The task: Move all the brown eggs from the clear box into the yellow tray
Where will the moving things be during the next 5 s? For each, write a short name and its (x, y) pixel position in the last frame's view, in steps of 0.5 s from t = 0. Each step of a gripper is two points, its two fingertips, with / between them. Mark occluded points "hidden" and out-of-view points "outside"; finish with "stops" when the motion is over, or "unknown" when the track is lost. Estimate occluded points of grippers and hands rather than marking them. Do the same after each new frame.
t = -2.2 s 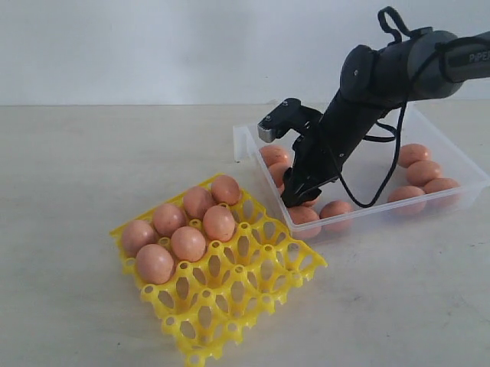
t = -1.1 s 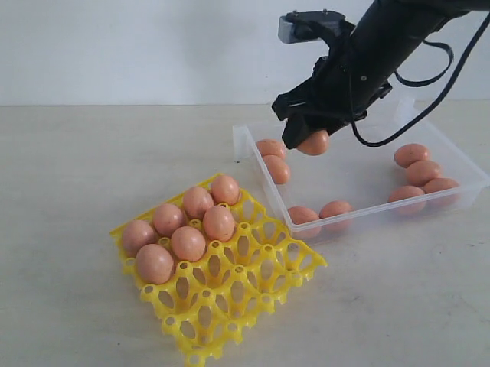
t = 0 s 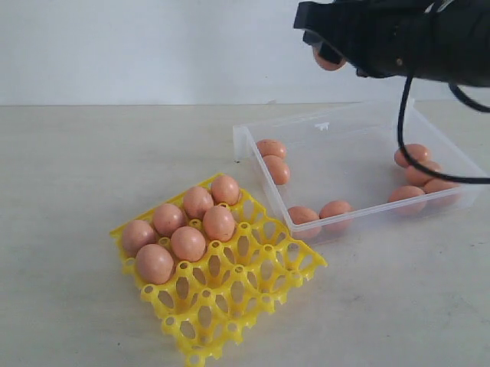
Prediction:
brown egg: (330, 53) (246, 91) (162, 128) (233, 172) (239, 187) (240, 197) (239, 201) (242, 206) (244, 210) stops
robot's right gripper: (309, 31)/(342, 39) (229, 59)/(258, 71) (141, 115)/(166, 123) (218, 175)/(244, 168) (218, 192)/(241, 179) (226, 202)/(246, 184) (222, 207)/(243, 191) (220, 207)/(245, 189) (213, 166)/(239, 149) (356, 114)/(393, 99) (349, 168)/(378, 149)

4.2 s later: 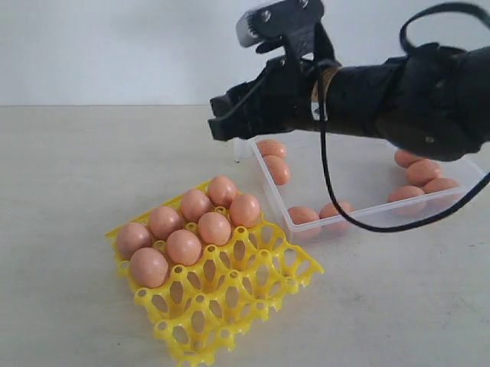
brown egg: (276, 169) (276, 169) (276, 169) (276, 169) (277, 170) (279, 169) (279, 169) (279, 170) (280, 169) (281, 159) (298, 141)
brown egg: (270, 151) (270, 151) (270, 151) (270, 151) (270, 151) (270, 151) (270, 151) (270, 150) (270, 148) (271, 148) (281, 160)
robot's right gripper: (217, 103)/(249, 88) (377, 129)/(411, 109) (338, 186)/(366, 169) (284, 136)/(309, 120) (277, 154)/(297, 134) (279, 157)/(283, 154) (282, 158)/(283, 157) (269, 151)/(288, 136) (269, 174)/(288, 160) (268, 175)/(287, 165) (271, 132)/(294, 125)

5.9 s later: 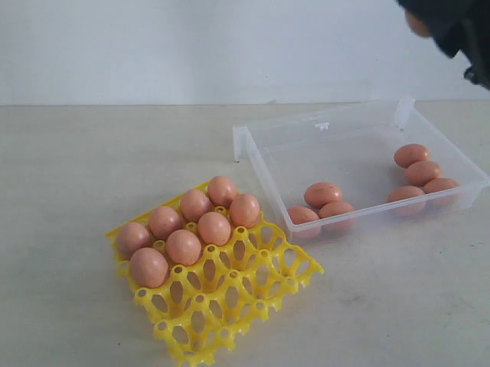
brown egg: (422, 19) (308, 90) (193, 161) (106, 222) (128, 241) (149, 261) (166, 279) (163, 287) (162, 293) (162, 297) (162, 297)
robot's right gripper: outside/(432, 3) outside (147, 107)/(164, 119) (92, 252)/(125, 236) (157, 283)/(186, 269) (147, 285)/(177, 271) (146, 292)/(175, 279) (143, 293)/(175, 278) (137, 276)/(170, 259) (179, 221)/(190, 213) (245, 100)/(246, 99)

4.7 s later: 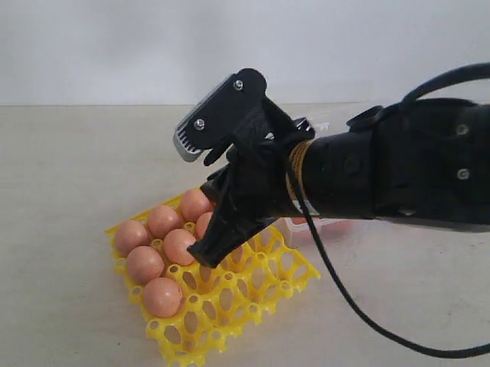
brown egg: hidden (412, 156) (412, 156) (412, 156) (412, 156) (412, 156) (412, 156) (409, 146) (400, 132) (382, 131) (336, 128)
robot's right gripper: (207, 187)/(208, 187) outside (409, 51)/(410, 51) (369, 124)/(376, 119) (384, 137)/(401, 110) (421, 153)/(431, 128) (404, 162)/(410, 136) (399, 160)/(411, 143) (377, 145)/(397, 140) (371, 98)/(397, 96) (318, 114)/(352, 117)

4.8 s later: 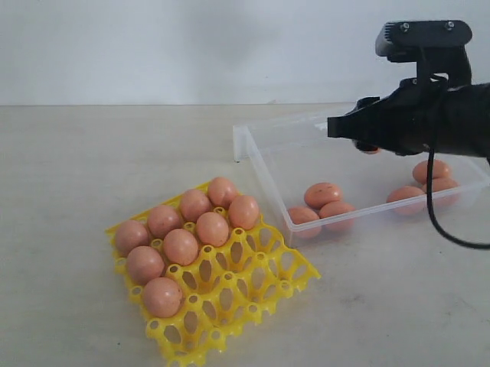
brown egg: (368, 138) (288, 112) (271, 2) (139, 36) (132, 183) (168, 250) (195, 266) (198, 272) stops
robot's right gripper: (347, 123)/(379, 120) (265, 94)/(303, 96) outside outside (108, 180)/(132, 179) (154, 249)/(179, 241) (171, 265)/(195, 253) (171, 268)/(200, 252) (167, 259)/(196, 244) (283, 33)/(328, 21) (390, 153)/(425, 132)

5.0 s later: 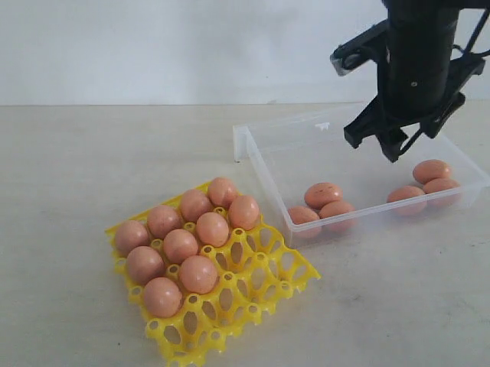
brown egg: (323, 196) (323, 196) (323, 196) (328, 196) (327, 193) (328, 195) (329, 196) (335, 200) (339, 202) (338, 170) (322, 101)
robot's right gripper: (390, 153)/(425, 132) (345, 168)/(364, 143) (312, 180)/(318, 152) (312, 201)/(318, 174) (302, 201)/(319, 180) (304, 195)/(320, 182) (303, 189)/(321, 180) (314, 208)/(340, 193) (320, 211)/(343, 199) (317, 187)/(340, 175) (321, 109)/(352, 100)

